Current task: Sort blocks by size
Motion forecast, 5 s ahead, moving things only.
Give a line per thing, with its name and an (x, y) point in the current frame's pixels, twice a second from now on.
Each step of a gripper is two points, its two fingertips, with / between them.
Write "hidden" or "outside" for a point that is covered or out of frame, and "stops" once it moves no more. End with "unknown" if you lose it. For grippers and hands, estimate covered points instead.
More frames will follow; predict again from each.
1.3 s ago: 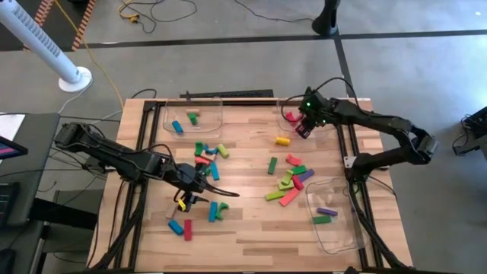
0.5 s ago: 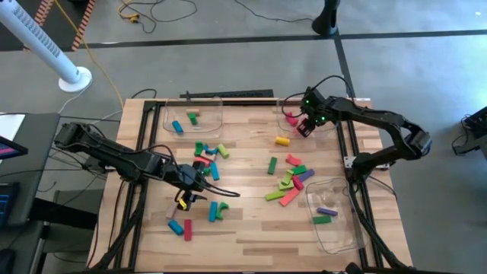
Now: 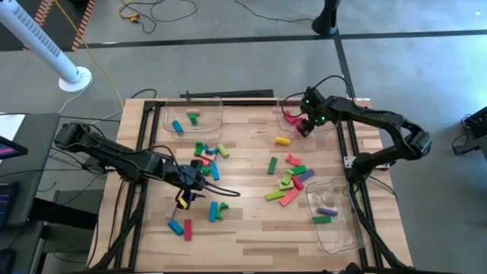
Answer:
long blue block: (215, 171) (215, 171) (215, 171) (215, 171) (215, 171) (215, 171) (215, 171) hidden hidden (219, 176) (219, 195)
robot's left gripper: (208, 186)/(205, 196) (208, 181)/(206, 191) (207, 179)/(205, 189) (208, 179)/(205, 189) (209, 173)/(206, 182) (216, 169)/(212, 178) (218, 166)/(214, 174) (217, 171)/(214, 176) (218, 172)/(216, 176) (222, 177)/(220, 181) (224, 196)/(221, 201)
robot's right gripper: (304, 125)/(312, 118) (300, 120)/(308, 113) (291, 133)/(297, 123) (283, 164)/(286, 152) (273, 190)/(273, 177) (267, 201)/(265, 187) (266, 204)/(264, 191) (266, 204)/(264, 190) (266, 208)/(263, 194) (264, 218)/(259, 203) (252, 216)/(248, 202)

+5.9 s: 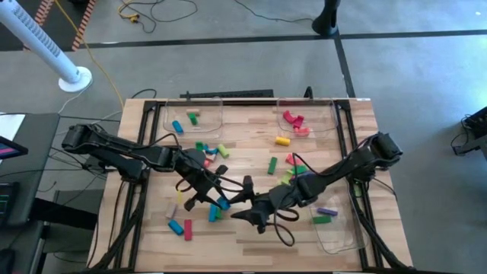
long blue block: (224, 203) (223, 204) (223, 205) (228, 207) (227, 209) (226, 209) (231, 209) (256, 205) (288, 197) hidden hidden
robot's left gripper: (226, 203)/(222, 207) (226, 204)/(222, 208) (227, 204)/(223, 209) (233, 207)/(229, 211) (229, 209)/(225, 213) (229, 209)/(225, 213) (229, 208)/(224, 213) (217, 191)/(210, 201) (197, 192)/(193, 202) (191, 197)/(187, 207) (190, 197)/(187, 207)
robot's right gripper: (231, 215)/(226, 202) (229, 216)/(224, 203) (228, 217)/(224, 208) (229, 221)/(224, 212) (229, 219)/(225, 210) (228, 217)/(225, 211) (230, 216)/(228, 211) (254, 209)/(252, 204) (290, 196)/(290, 191) (313, 199)/(314, 194) (326, 196)/(328, 191)

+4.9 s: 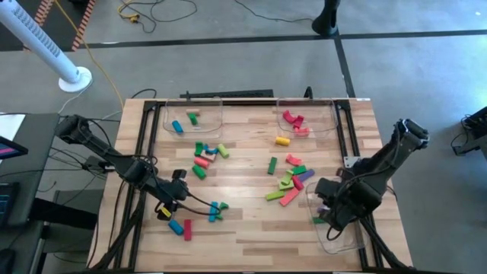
robot's left gripper: (190, 197)/(187, 207) (190, 197)/(187, 207) (190, 197)/(187, 207) (190, 197)/(187, 207) (191, 196)/(187, 206) (189, 196)/(186, 206) (185, 198)/(182, 208) (175, 195)/(174, 205) (172, 198)/(173, 208) (168, 202)/(170, 211) (170, 203)/(172, 213)
robot's right gripper: (324, 196)/(326, 191) (327, 198)/(329, 193) (330, 199)/(333, 193) (330, 200)/(334, 192) (326, 200)/(330, 191) (314, 201)/(317, 193) (297, 212)/(298, 202) (290, 213)/(290, 203) (289, 212)/(288, 203) (285, 208)/(284, 198) (283, 205)/(282, 195)

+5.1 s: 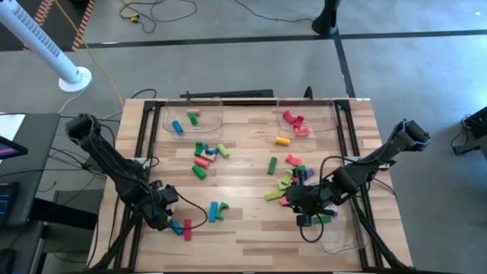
plain wooden cylinder: (171, 210) hidden hidden (171, 210) hidden hidden hidden (221, 191) (224, 193) (221, 190) (221, 190)
robot's left gripper: (170, 203)/(172, 213) (182, 212)/(180, 222) (187, 209)/(184, 219) (170, 204)/(173, 213) (168, 201)/(171, 210) (168, 202)/(170, 208) (193, 188)/(193, 194) (226, 188)/(225, 195) (229, 191)/(227, 198) (225, 187)/(223, 195) (225, 188)/(222, 196)
robot's right gripper: (283, 205)/(282, 195) (282, 206)/(281, 196) (280, 207)/(279, 197) (280, 207)/(279, 197) (280, 207)/(279, 197) (279, 208)/(278, 198) (278, 209)/(277, 198) (266, 204)/(265, 194) (242, 200)/(241, 185) (232, 196)/(231, 179) (228, 197)/(226, 179)

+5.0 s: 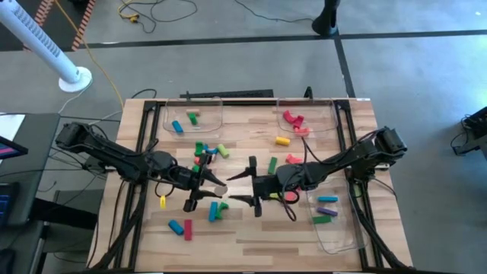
plain wooden cylinder: (221, 190) (224, 193) (226, 192) (227, 190) (227, 188) (223, 173) (214, 138) (205, 110) (202, 109) hidden hidden
robot's left gripper: (225, 188)/(222, 196) (230, 190)/(228, 198) (231, 190)/(228, 198) (232, 189)/(229, 196) (233, 188)/(230, 197) (220, 176)/(218, 187) (197, 171)/(196, 181) stops
robot's right gripper: (228, 197)/(226, 179) (219, 195)/(218, 178) (220, 195)/(218, 178) (220, 191)/(219, 182) (221, 191)/(220, 181) (221, 186)/(221, 177) (213, 138)/(214, 130) (201, 121)/(202, 114) (203, 115)/(206, 110) (209, 114)/(212, 109) (208, 116)/(212, 110)

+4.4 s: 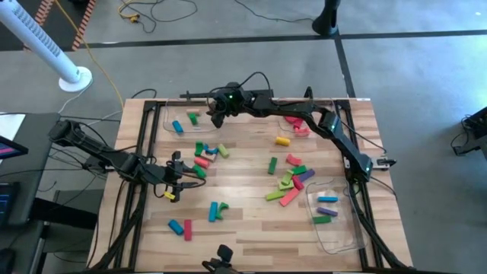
robot's left gripper: (198, 173)/(198, 183) (198, 173)/(198, 183) (198, 173)/(198, 183) (198, 173)/(198, 183) (197, 173)/(197, 183) (197, 173)/(197, 183) (198, 170)/(198, 180) (200, 159)/(201, 169) (209, 154)/(209, 163) (221, 152)/(221, 161) (209, 150)/(208, 159)
robot's right gripper: (208, 114)/(211, 109) (208, 115)/(212, 110) (208, 116)/(212, 109) (207, 117)/(211, 110) (213, 135)/(214, 125) (240, 163)/(239, 152) (259, 186)/(258, 175) (264, 197)/(264, 187) (261, 189)/(262, 181) (266, 189)/(267, 182) (272, 192)/(273, 185)

